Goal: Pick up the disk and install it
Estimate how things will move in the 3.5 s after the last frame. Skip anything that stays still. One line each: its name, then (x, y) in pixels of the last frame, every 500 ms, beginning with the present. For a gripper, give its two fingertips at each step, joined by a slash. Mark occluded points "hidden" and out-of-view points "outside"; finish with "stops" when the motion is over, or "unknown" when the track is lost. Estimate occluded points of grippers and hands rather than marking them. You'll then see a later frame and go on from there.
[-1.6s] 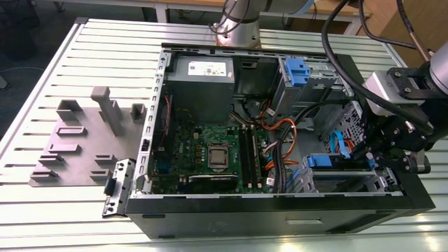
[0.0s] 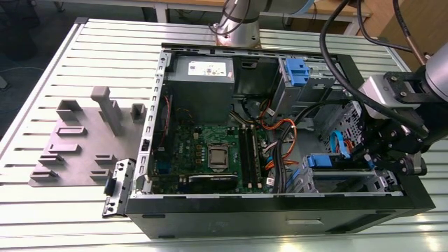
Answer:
gripper: (359, 154)/(360, 158) (359, 155)/(360, 158) (358, 155)/(360, 159) (358, 155)/(360, 159) (357, 153)/(361, 161) (358, 150)/(363, 161) (363, 145)/(368, 157) (364, 144)/(369, 156)

